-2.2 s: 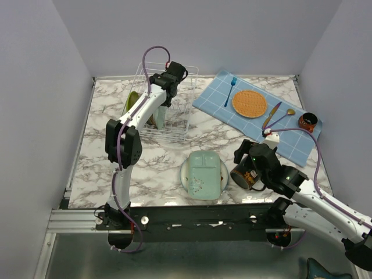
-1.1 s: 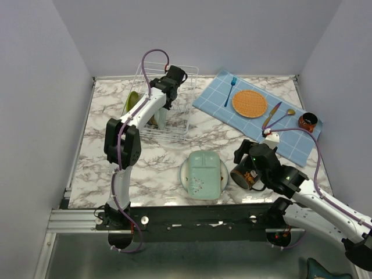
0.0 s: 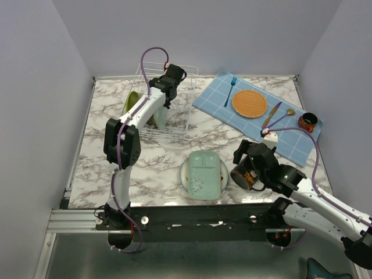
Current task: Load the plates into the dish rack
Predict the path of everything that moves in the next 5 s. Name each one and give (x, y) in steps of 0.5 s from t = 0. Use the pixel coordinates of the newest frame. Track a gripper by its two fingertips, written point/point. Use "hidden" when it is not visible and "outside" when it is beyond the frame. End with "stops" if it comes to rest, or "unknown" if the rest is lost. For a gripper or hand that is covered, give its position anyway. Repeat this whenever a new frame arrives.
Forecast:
pale green divided rectangular plate: (205, 175) (205, 175) (205, 175) (205, 175) (205, 175) (205, 175) (204, 175) (204, 175) (206, 172) (210, 168) (216, 149)
robot's left gripper: (152, 101)/(158, 102) (148, 81)/(157, 84) (149, 91)/(158, 92) (169, 122)/(178, 123) (172, 124)/(181, 124) (172, 125)/(181, 126) (173, 126)/(181, 127) (173, 127)/(182, 128) (173, 128)/(182, 128) (181, 126)/(193, 127) (189, 134)/(199, 135)
robot's right gripper: (235, 152)/(253, 156) (234, 151)/(252, 155) (223, 150)/(241, 149) (213, 162)/(228, 160) (209, 168)/(222, 168) (210, 166)/(221, 168) (211, 167)/(220, 168) (213, 172)/(219, 173) (212, 170)/(212, 170) (222, 165)/(222, 165) (228, 148)/(228, 148)

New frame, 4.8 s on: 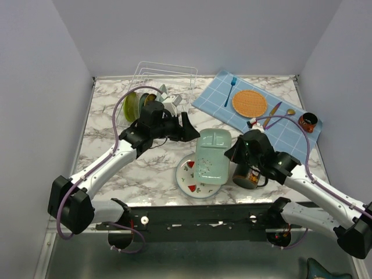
pale green divided rectangular plate: (213, 156) (220, 139) (216, 139) (210, 137) (209, 138) (206, 139) (188, 105) (172, 93) (163, 90) (163, 99) (164, 103)
robot's left gripper: (189, 132)/(199, 134) (189, 142)/(198, 143) (196, 138)/(204, 140) (199, 138)/(205, 139) (202, 138)/(203, 138) (199, 139)/(200, 139) (180, 106)/(181, 106) (153, 70)/(155, 70) (155, 85)/(158, 86) (156, 90)/(158, 91) (158, 94)/(160, 95)
robot's right gripper: (227, 153)/(227, 153) (234, 138)/(234, 138) (229, 137)/(229, 137) (222, 135)/(222, 135) (223, 135)/(223, 135) (225, 127)/(236, 131) (237, 119)/(251, 124) (237, 122)/(251, 127) (234, 127)/(248, 132) (234, 129)/(248, 134) (234, 131)/(248, 136)

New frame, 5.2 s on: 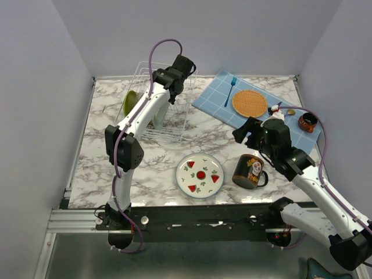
robot's left gripper: (159, 95)/(161, 96) (159, 98)/(161, 99) (158, 100)/(160, 101) (158, 102)/(160, 103) (159, 104)/(161, 104) (162, 107)/(163, 108) (161, 107)/(163, 107) (158, 106)/(162, 108) (156, 105)/(162, 108) (157, 101)/(163, 105) (155, 90)/(163, 93)

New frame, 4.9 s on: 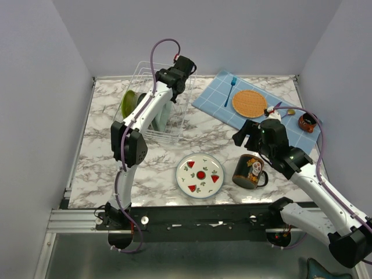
white watermelon-pattern plate: (201, 176) (201, 176) (201, 176) (201, 176) (201, 176) (200, 175) (200, 172) (203, 168) (207, 165) (211, 164) (211, 163)
robot's left gripper: (155, 93)/(163, 96) (158, 87)/(168, 90) (171, 112)/(180, 113) (180, 143)/(187, 144) (182, 142)/(189, 143) (183, 142)/(191, 143) (184, 142)/(191, 143) (186, 142)/(194, 143) (187, 151)/(194, 152) (188, 157)/(195, 158) (186, 163)/(193, 163)
robot's right gripper: (234, 136)/(249, 140) (228, 142)/(243, 144) (219, 153)/(230, 152) (215, 160)/(224, 159) (216, 164)/(222, 164) (218, 165)/(220, 165) (221, 164)/(221, 164) (224, 158)/(224, 158) (229, 156)/(229, 156) (234, 157)/(234, 157) (234, 158)/(234, 158)

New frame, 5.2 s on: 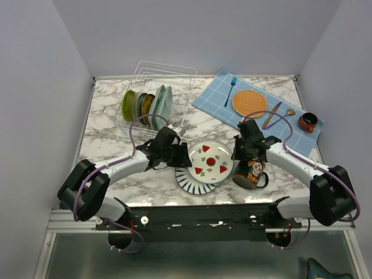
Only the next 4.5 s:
white watermelon-pattern plate: (210, 162) (209, 160) (208, 159) (209, 159) (210, 159) (212, 158) (214, 157) (215, 157) (217, 159) (221, 151)
robot's left gripper: (184, 164)/(192, 165) (184, 167)/(191, 167) (189, 166)/(195, 166) (191, 165)/(197, 164) (195, 164)/(201, 163) (201, 161)/(201, 161) (201, 160)/(202, 160) (204, 158)/(204, 157) (204, 161)/(204, 161) (208, 154)/(208, 154)
robot's right gripper: (233, 157)/(233, 157) (232, 157)/(232, 157) (230, 157)/(230, 157) (230, 157)/(230, 157) (231, 158)/(231, 158) (233, 159)/(233, 159) (234, 159)/(234, 159) (235, 157)/(238, 157) (237, 145)/(248, 147) (246, 137)/(258, 141)

